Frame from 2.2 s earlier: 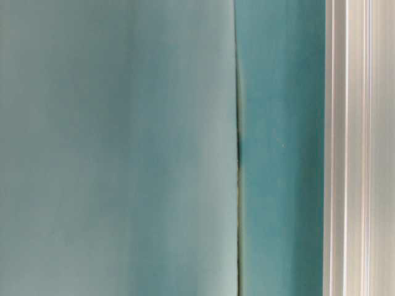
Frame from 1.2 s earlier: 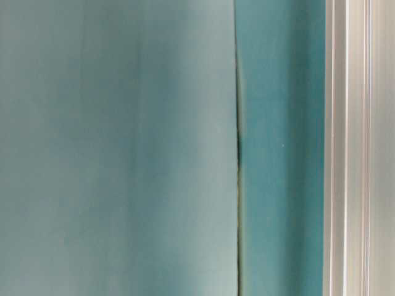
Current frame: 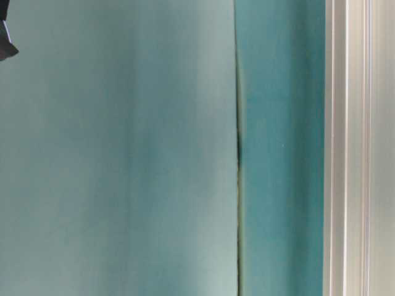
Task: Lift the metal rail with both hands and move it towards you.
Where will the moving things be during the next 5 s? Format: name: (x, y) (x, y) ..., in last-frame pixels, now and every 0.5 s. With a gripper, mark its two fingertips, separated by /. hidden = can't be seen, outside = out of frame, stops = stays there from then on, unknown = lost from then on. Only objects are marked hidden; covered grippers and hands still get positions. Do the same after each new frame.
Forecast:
silver aluminium rail: (363, 148) (363, 148) (363, 148) (363, 148) (363, 148) (363, 148) (363, 148) (362, 148) (356, 148) (269, 147) (85, 145)

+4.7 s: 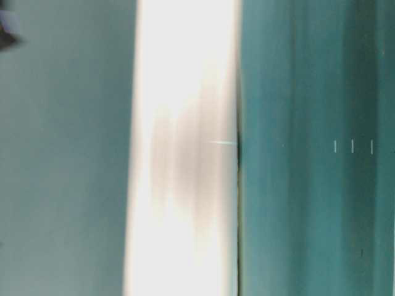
silver aluminium rail: (184, 146) (15, 144) hidden hidden (59, 146) (165, 146) (272, 147) (319, 147) (333, 147) (347, 148) (350, 148)

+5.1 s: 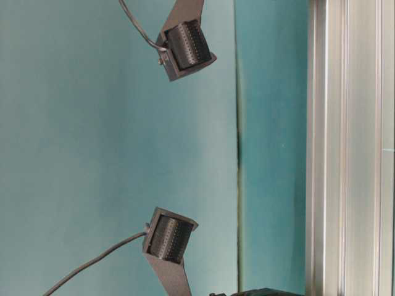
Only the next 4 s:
left gripper: outside outside (336, 287)/(361, 295) (324, 282)/(362, 294) outside outside outside outside outside

